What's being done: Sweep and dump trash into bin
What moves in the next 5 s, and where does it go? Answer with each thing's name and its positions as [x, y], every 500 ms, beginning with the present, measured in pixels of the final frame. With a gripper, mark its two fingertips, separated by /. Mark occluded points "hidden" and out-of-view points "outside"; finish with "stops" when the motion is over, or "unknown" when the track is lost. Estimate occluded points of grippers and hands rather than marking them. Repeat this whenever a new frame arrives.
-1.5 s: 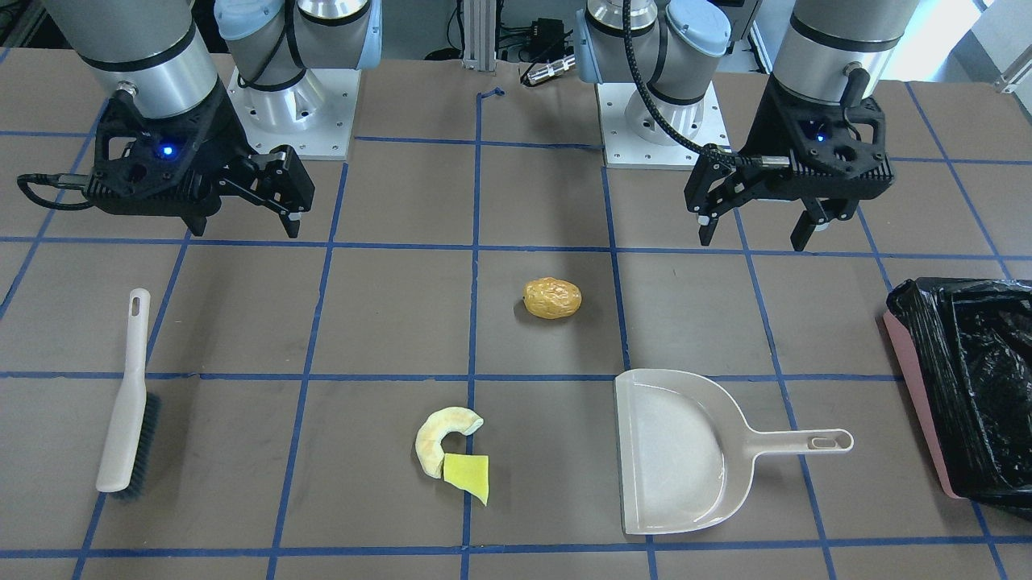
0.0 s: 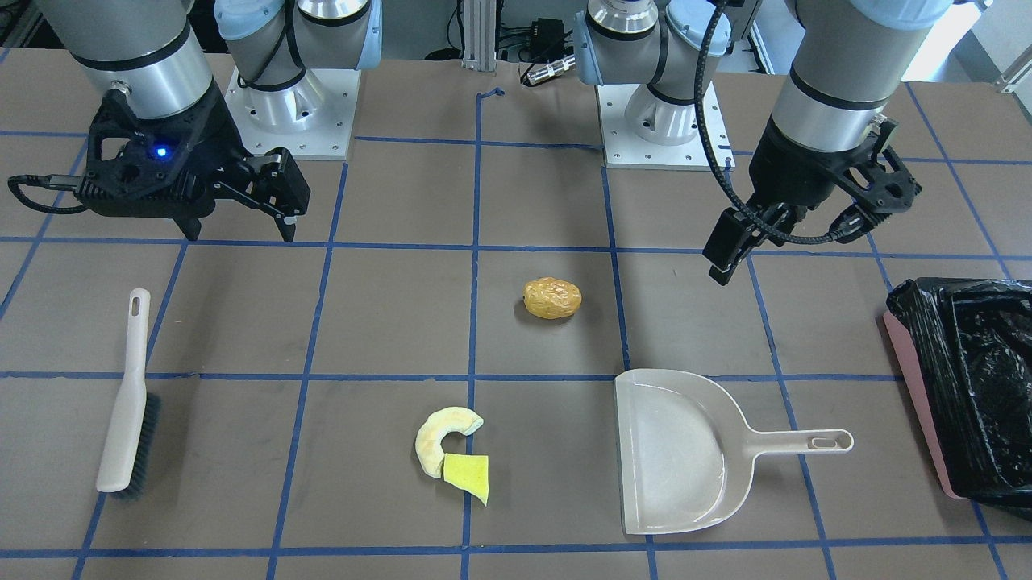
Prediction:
robot's left gripper: [770, 245]/[718, 280] [776, 245]/[737, 289] [783, 265]/[783, 326] [796, 321]/[823, 388] [825, 373]/[860, 445] [823, 393]/[845, 466] [812, 401]/[829, 469] [813, 409]/[826, 476] [818, 411]/[829, 477] [811, 409]/[820, 472] [808, 419]/[814, 459]
robot's right gripper: [289, 236]/[202, 234] [280, 240]/[194, 237] [218, 260]/[131, 259] [184, 278]/[102, 278] [173, 310]/[95, 311] [174, 323]/[102, 325] [179, 319]/[111, 319] [175, 318]/[106, 318] [177, 323]/[111, 323] [176, 327]/[118, 326] [175, 330]/[121, 328]

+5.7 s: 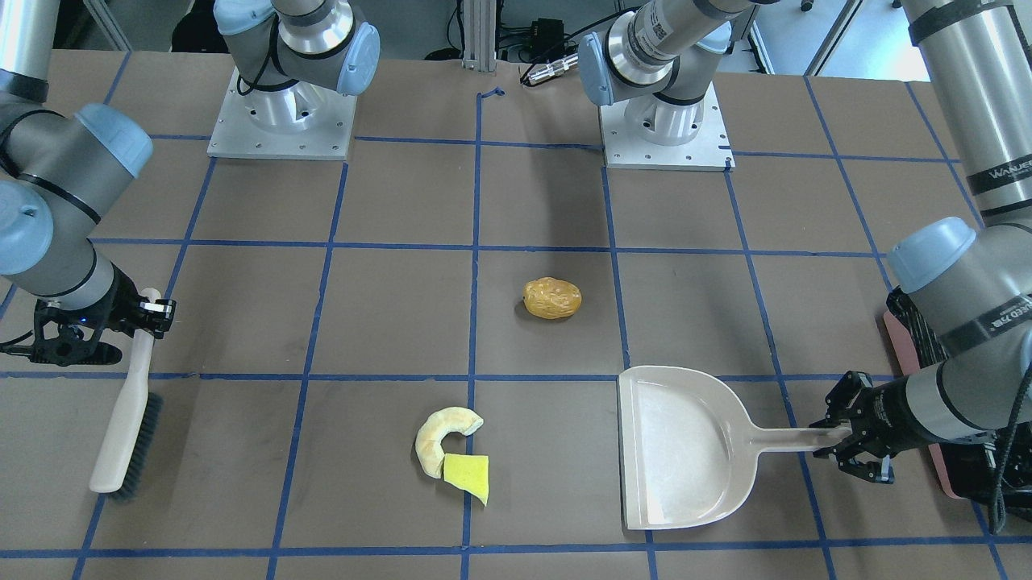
white hand brush: [127, 398] [123, 400] [142, 408] [204, 427] [265, 446] [314, 449] [352, 439] [389, 430] [413, 423] [438, 415] [443, 412]
beige dustpan: [706, 446] [712, 453] [712, 458] [701, 460] [690, 462] [664, 462] [626, 460] [590, 459] [572, 456] [553, 452] [535, 455]
pale curved food piece: [443, 437] [443, 437] [443, 437] [443, 437] [443, 437] [443, 437] [443, 437] [445, 436] [467, 426] [489, 416] [494, 417]
yellow sponge piece: [468, 475] [468, 475] [468, 475] [468, 475] [468, 475] [468, 475] [468, 475] [470, 475] [502, 475] [535, 475] [539, 479]
robot's left gripper: [811, 430]/[816, 453] [822, 431]/[828, 455] [835, 431]/[841, 455] [839, 437]/[847, 462] [815, 439]/[822, 465] [782, 419]/[786, 444] [746, 408]/[751, 433] [703, 414]/[709, 439] [682, 414]/[688, 438] [657, 411]/[662, 434] [642, 418]/[647, 442]
robot's right gripper: [163, 332]/[135, 331] [156, 332]/[137, 331] [154, 337]/[136, 336] [190, 354]/[171, 354] [278, 366]/[259, 366] [358, 358]/[340, 357] [386, 350]/[368, 349] [409, 345]/[392, 344] [426, 341]/[410, 340] [448, 337]/[432, 336] [478, 333]/[462, 331]

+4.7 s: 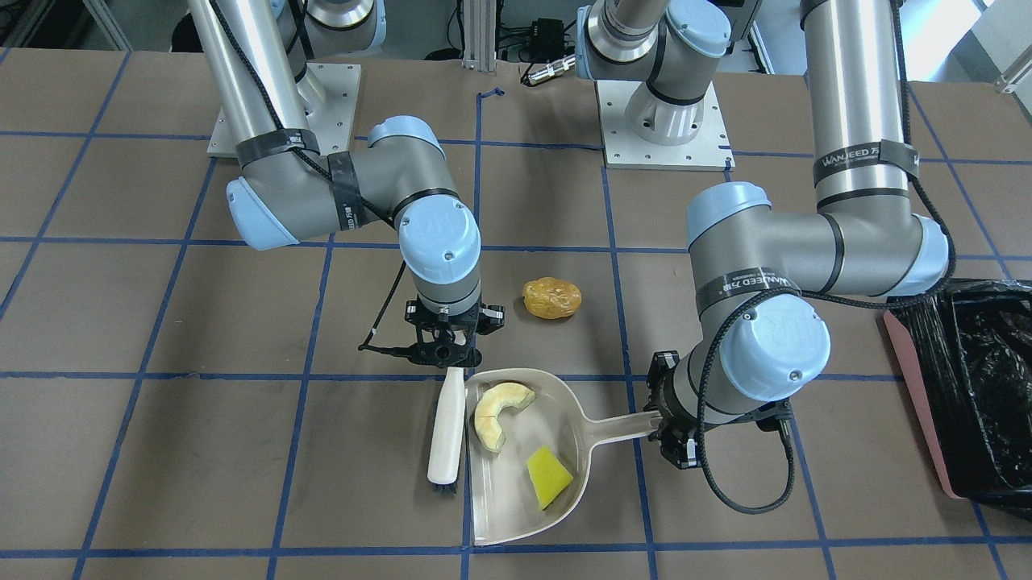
white hand brush: [448, 412] [439, 411] [429, 410] [409, 394] [393, 365] [400, 336] [420, 316] [445, 299] [470, 287] [492, 289] [514, 291]
beige dustpan: [545, 451] [528, 457] [511, 463] [512, 469] [546, 461] [605, 429] [634, 389] [651, 347] [660, 314] [643, 309] [625, 304]
pale curved food piece: [498, 412] [491, 420] [483, 428] [488, 435] [521, 426] [578, 396] [608, 361] [628, 323] [639, 293] [623, 288] [607, 282]
yellow sponge piece: [548, 475] [533, 482] [517, 488] [521, 494] [558, 485] [618, 454] [647, 413] [664, 368] [673, 332] [655, 328] [638, 323]
robot's left gripper: [649, 412]/[654, 436] [631, 423]/[636, 447] [610, 429]/[614, 454] [613, 432]/[617, 457] [656, 434]/[662, 459] [720, 404]/[726, 429] [755, 336]/[760, 358] [771, 293]/[776, 312] [756, 280]/[761, 298] [747, 267]/[752, 285] [721, 270]/[726, 288]
robot's right gripper: [465, 334]/[449, 332] [479, 335]/[463, 333] [464, 332]/[448, 330] [430, 302]/[413, 300] [414, 274]/[396, 272] [416, 249]/[399, 247] [444, 238]/[428, 236] [467, 220]/[452, 218] [481, 213]/[466, 211] [492, 214]/[478, 211] [527, 225]/[512, 222]

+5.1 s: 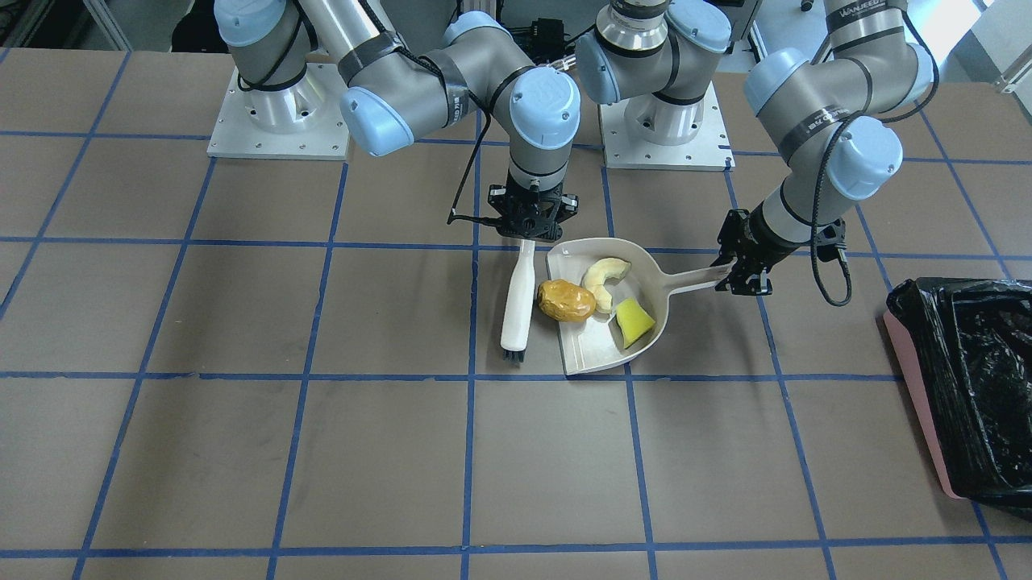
white hand brush: [519, 292] [514, 294] [509, 295] [466, 309] [388, 334] [309, 360] [230, 390] [151, 419] [127, 432] stops
beige dustpan: [621, 303] [596, 304] [572, 305] [567, 312] [583, 323] [615, 336] [690, 355] [764, 375] [856, 380] [931, 371] [972, 357]
brown potato-like lump: [566, 300] [556, 313] [545, 326] [548, 339] [563, 354] [598, 370] [678, 392] [758, 413] [852, 420] [928, 410] hidden
pale curved food piece: [603, 280] [580, 280] [556, 280] [551, 285] [564, 296] [592, 308] [661, 325] [730, 341] [818, 347] [891, 342] [941, 334]
yellow sponge piece: [634, 322] [608, 323] [583, 324] [579, 330] [596, 342] [630, 356] [707, 373] [784, 390] [876, 395] [950, 387] hidden
robot's left gripper: [713, 270]/[718, 289] [686, 275]/[690, 293] [660, 281]/[663, 299] [651, 287]/[653, 305] [661, 293]/[664, 312] [719, 315]/[726, 336] [792, 335]/[802, 358] [870, 335]/[882, 358] [964, 335]/[976, 358] outside outside
robot's right gripper: [536, 225]/[521, 223] [568, 229]/[554, 227] [545, 229]/[531, 226] [500, 224]/[484, 222] [437, 231]/[420, 229] [323, 274]/[304, 272] [237, 313]/[217, 310] [181, 344]/[161, 342] [159, 360]/[140, 360] stops

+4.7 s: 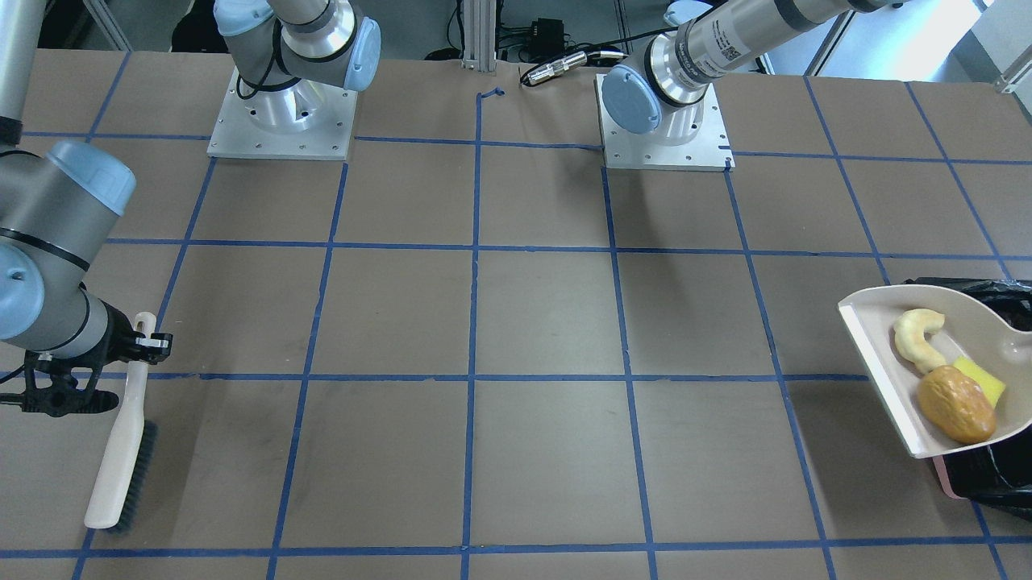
beige dustpan: [958, 366] [982, 351] [1007, 337] [1026, 325] hidden hidden hidden hidden hidden hidden hidden
brown potato-like lump: [956, 404] hidden hidden hidden hidden [983, 416] [997, 458] stops
pale curved food piece: [918, 338] [958, 331] [999, 323] [1030, 321] [1029, 334] [1029, 348] [1004, 358] hidden hidden hidden hidden
robot's right gripper: [154, 356]/[135, 356] [154, 356]/[135, 355] [162, 355]/[131, 354] [166, 357]/[117, 355] [145, 348]/[69, 343] [156, 297]/[75, 296] [198, 259]/[112, 258] [273, 236]/[188, 234] [287, 232]/[204, 232] stops

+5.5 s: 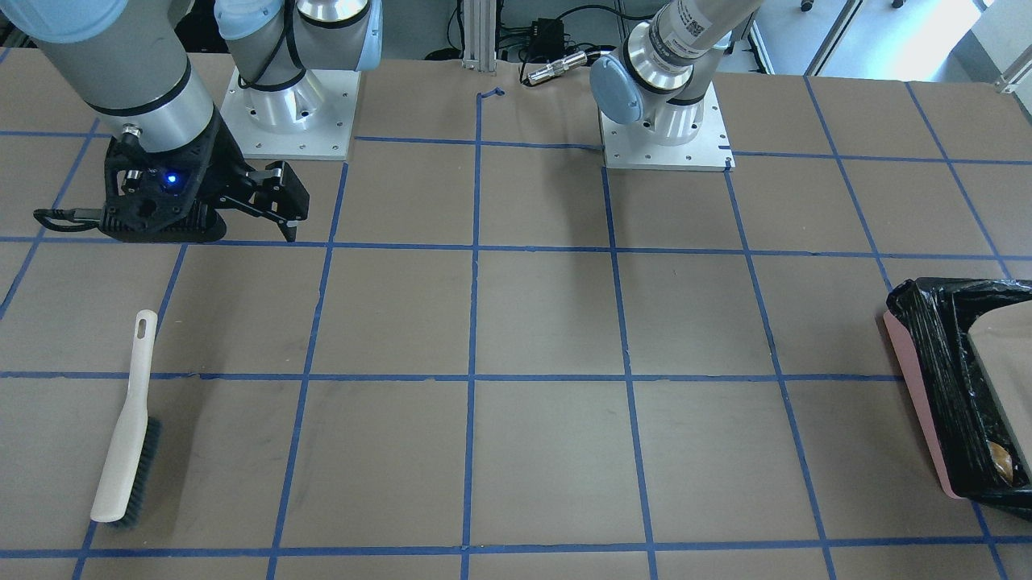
beige dustpan: [1019, 379] [969, 437] [904, 476] [810, 479] [761, 472] [733, 459] [719, 454] [709, 451] stops
robot's left gripper: outside outside outside [926, 441]/[938, 469] [878, 448]/[884, 474] [849, 445]/[853, 471] [831, 431]/[835, 455] [816, 428]/[821, 451] [816, 425]/[822, 451] [824, 420]/[834, 461] [880, 438]/[910, 508]
robot's right gripper: [290, 236]/[209, 236] [287, 265]/[205, 265] [285, 262]/[201, 263] [289, 242]/[207, 242] [287, 210]/[205, 207] [283, 205]/[201, 200] [270, 198]/[185, 192] [269, 195]/[184, 189] [268, 194]/[183, 188] [271, 198]/[186, 192] [277, 223]/[194, 218]

